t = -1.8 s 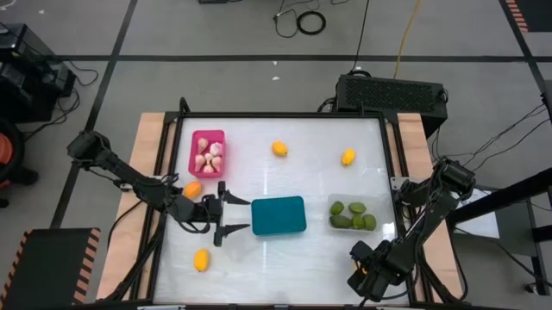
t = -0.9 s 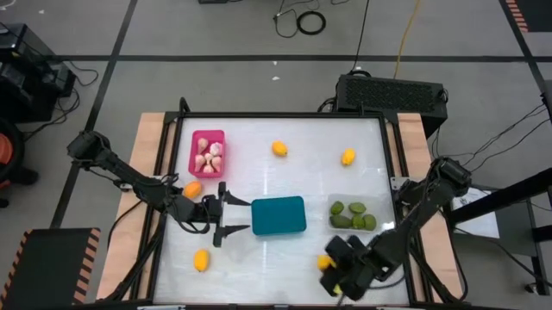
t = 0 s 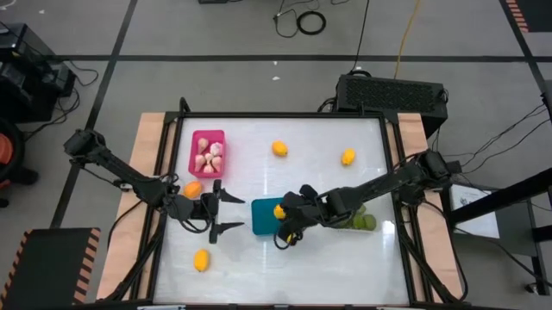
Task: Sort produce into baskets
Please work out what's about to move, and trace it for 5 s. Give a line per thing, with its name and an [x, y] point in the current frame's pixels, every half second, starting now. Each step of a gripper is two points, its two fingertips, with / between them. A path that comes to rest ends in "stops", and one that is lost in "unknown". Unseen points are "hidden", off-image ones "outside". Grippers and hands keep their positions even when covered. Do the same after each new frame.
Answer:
yellow mango: [279, 148] [279, 148] [279, 148] [279, 148] [278, 148] [268, 164] [257, 189] hidden hidden [261, 222] [261, 222]
robot's left gripper: [245, 203]/[244, 223] [244, 201]/[243, 221] [243, 201]/[243, 221] [242, 201]/[242, 221] [241, 199]/[241, 219] [241, 199]/[241, 219] [241, 199]/[241, 219] [241, 199]/[241, 219] [241, 200]/[241, 219] [214, 182]/[223, 197] [184, 177]/[198, 187]
robot's right gripper: [279, 219]/[285, 209] [277, 207]/[284, 196] [276, 165]/[286, 158] [274, 149]/[283, 142] [277, 153]/[285, 145] [265, 169]/[270, 162] [259, 217]/[262, 207] [264, 215]/[268, 204] [264, 216]/[269, 202] [259, 230]/[264, 215] [261, 238]/[265, 223]

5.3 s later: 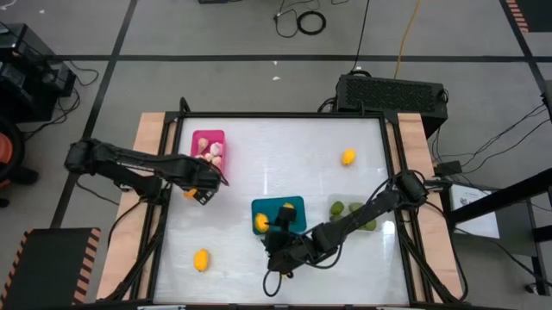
orange mango: [192, 189] [192, 189] [190, 191] [193, 192] [213, 197] [241, 202] [270, 207] [279, 211] stops
robot's left gripper: [188, 178]/[200, 189] [189, 180]/[200, 193] [186, 184]/[197, 195] [190, 188]/[198, 198] [222, 195]/[229, 205] [270, 204]/[273, 215] [276, 202]/[278, 215] [268, 204]/[269, 220] [217, 236]/[225, 252] [203, 251]/[215, 264] [191, 248]/[205, 260]
robot's right gripper: [262, 239]/[265, 224] [262, 239]/[265, 224] [262, 239]/[265, 224] [263, 239]/[266, 224] [267, 238]/[270, 223] [270, 235]/[273, 220] [287, 226]/[292, 212] [287, 226]/[292, 212] [285, 226]/[291, 212] [279, 230]/[285, 215] [279, 231]/[285, 217]

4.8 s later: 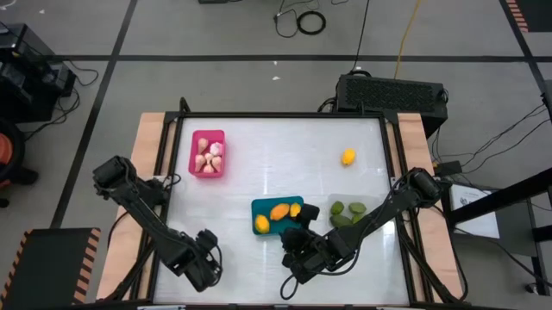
yellow mango: hidden [201, 260] [202, 261] [204, 261] hidden hidden hidden hidden hidden [265, 212] [265, 212]
robot's left gripper: [198, 252]/[211, 265] [193, 251]/[207, 263] [194, 253]/[207, 265] [197, 255]/[210, 268] [202, 255]/[209, 263] [229, 241]/[234, 251] [260, 210]/[264, 220] [268, 207]/[270, 218] [259, 182]/[266, 198] [226, 182]/[235, 196] [229, 184]/[235, 195]
robot's right gripper: [279, 231]/[285, 216] [279, 231]/[285, 217] [279, 231]/[285, 217] [279, 232]/[284, 217] [279, 232]/[284, 217] [280, 233]/[285, 218] [289, 228]/[295, 214] [290, 227]/[296, 213] [292, 225]/[298, 211] [317, 182]/[327, 171] [340, 146]/[351, 139]

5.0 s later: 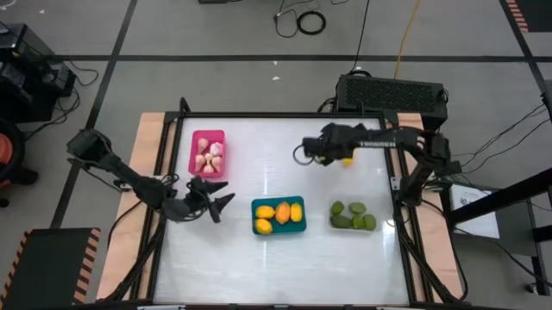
yellow mango: [348, 157] [348, 157] [348, 157] [350, 157] hidden [265, 195] [266, 209] [269, 213] stops
robot's left gripper: [229, 184]/[235, 195] [232, 187]/[236, 200] [232, 188]/[236, 200] [232, 188]/[236, 200] [232, 187]/[236, 200] [232, 187]/[236, 200] [232, 187]/[236, 200] [233, 191]/[236, 204] [234, 192]/[236, 206] [235, 193]/[237, 207] [234, 174]/[230, 188]
robot's right gripper: [340, 146]/[351, 139] [336, 158]/[347, 153] [341, 154]/[353, 151] [344, 158]/[356, 156] [333, 161]/[343, 158] [272, 179]/[280, 172] [263, 214]/[269, 205] [264, 215]/[271, 204] [265, 215]/[272, 201] [286, 189]/[290, 173] [319, 174]/[324, 158]

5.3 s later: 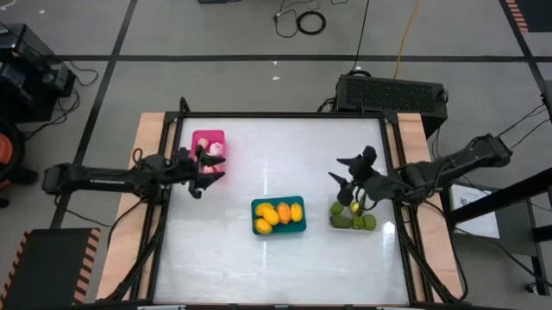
robot's right gripper: [329, 172]/[336, 160] [326, 179]/[331, 170] [326, 182]/[328, 177] [336, 171]/[337, 170] [340, 179]/[340, 178] stops

